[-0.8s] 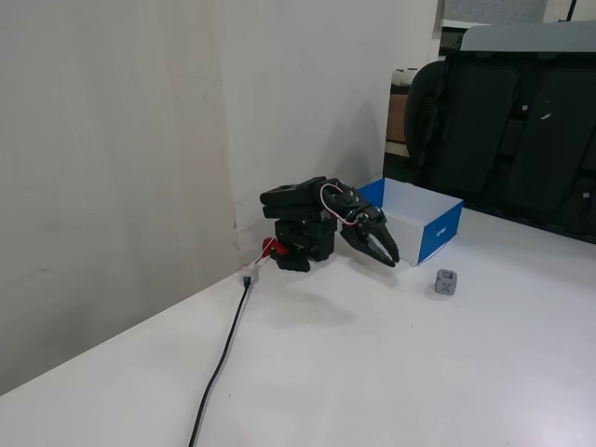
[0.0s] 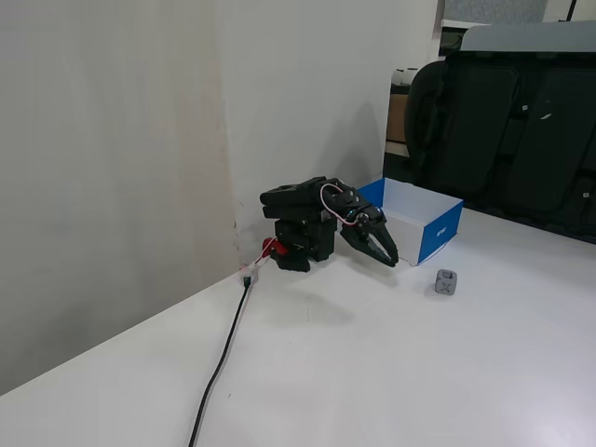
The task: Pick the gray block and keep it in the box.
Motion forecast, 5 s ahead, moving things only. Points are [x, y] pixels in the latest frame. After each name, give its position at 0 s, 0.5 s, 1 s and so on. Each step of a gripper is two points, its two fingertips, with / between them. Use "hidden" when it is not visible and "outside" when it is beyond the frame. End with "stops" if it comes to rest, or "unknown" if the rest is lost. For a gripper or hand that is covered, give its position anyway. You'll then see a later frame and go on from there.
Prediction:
gray block: [446, 282] [446, 282] [446, 282] [446, 282] [446, 282] [445, 278] [444, 269] [426, 229] [404, 181] hidden hidden
black robot gripper: [394, 266]/[398, 262] [401, 257]/[407, 252] [408, 248]/[417, 242] [418, 249]/[441, 240] [429, 267]/[469, 256] [431, 276]/[467, 272] [432, 274]/[457, 276] [418, 237]/[436, 235] [399, 190]/[412, 183] [405, 181]/[426, 173] [429, 193]/[434, 188]

